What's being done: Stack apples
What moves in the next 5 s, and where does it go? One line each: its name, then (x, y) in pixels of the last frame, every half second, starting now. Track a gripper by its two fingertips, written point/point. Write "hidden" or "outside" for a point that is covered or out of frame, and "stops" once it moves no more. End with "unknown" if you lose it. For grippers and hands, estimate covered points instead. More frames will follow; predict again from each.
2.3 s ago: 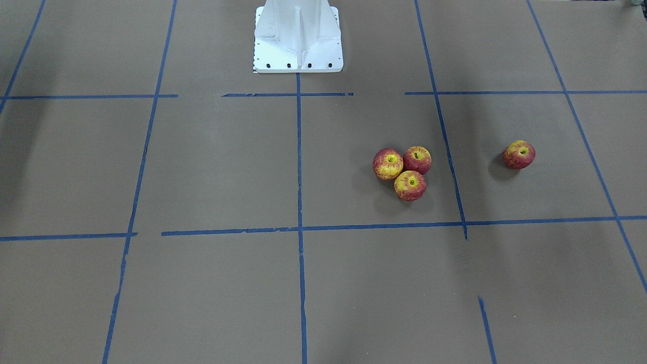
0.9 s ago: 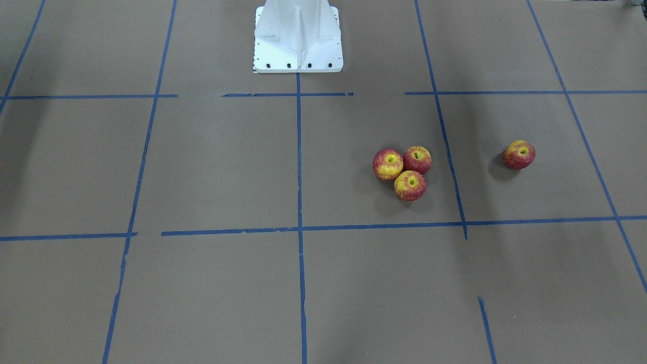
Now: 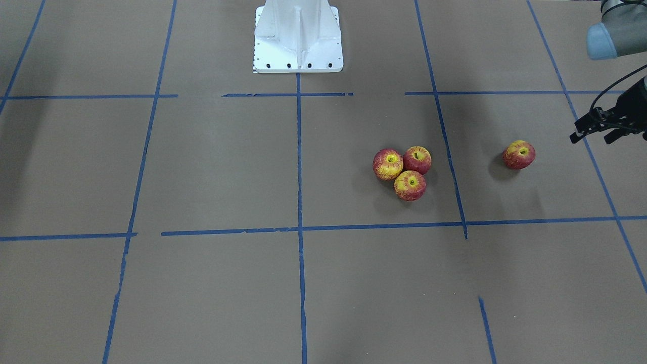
red-yellow apple: (519, 155) (519, 155) (519, 155) (519, 155) (519, 155) (519, 155) (517, 153) (516, 151) (497, 149) (464, 147) (431, 146)
robot's left gripper: (605, 141)/(573, 140) (554, 138)/(525, 138) (535, 145)/(505, 146) (535, 150)/(503, 153) (539, 151)/(506, 154) (537, 155)/(505, 157) (534, 158)/(506, 161) (529, 157)/(505, 159) (510, 154)/(484, 157) (461, 156)/(435, 161) (427, 148)/(401, 153)

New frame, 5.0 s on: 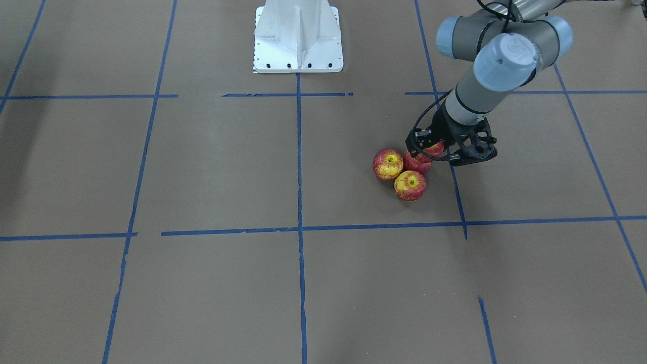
red-yellow apple: (431, 146) (424, 149) (418, 152) (416, 153) (415, 154) stops
robot's left gripper: (427, 148)/(401, 153) (424, 151)/(399, 156) (422, 154)/(397, 159) (422, 156)/(396, 161) (422, 156)/(396, 161) (422, 158)/(396, 163) (422, 159)/(396, 164) (427, 158)/(394, 164) (452, 151)/(416, 158) (535, 153)/(494, 156) outside/(605, 138)

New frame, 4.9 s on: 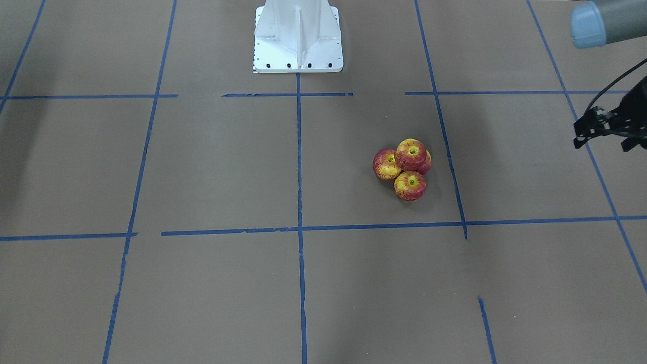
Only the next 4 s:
robot's left gripper: (620, 149)/(575, 146) outside outside outside outside outside outside stops

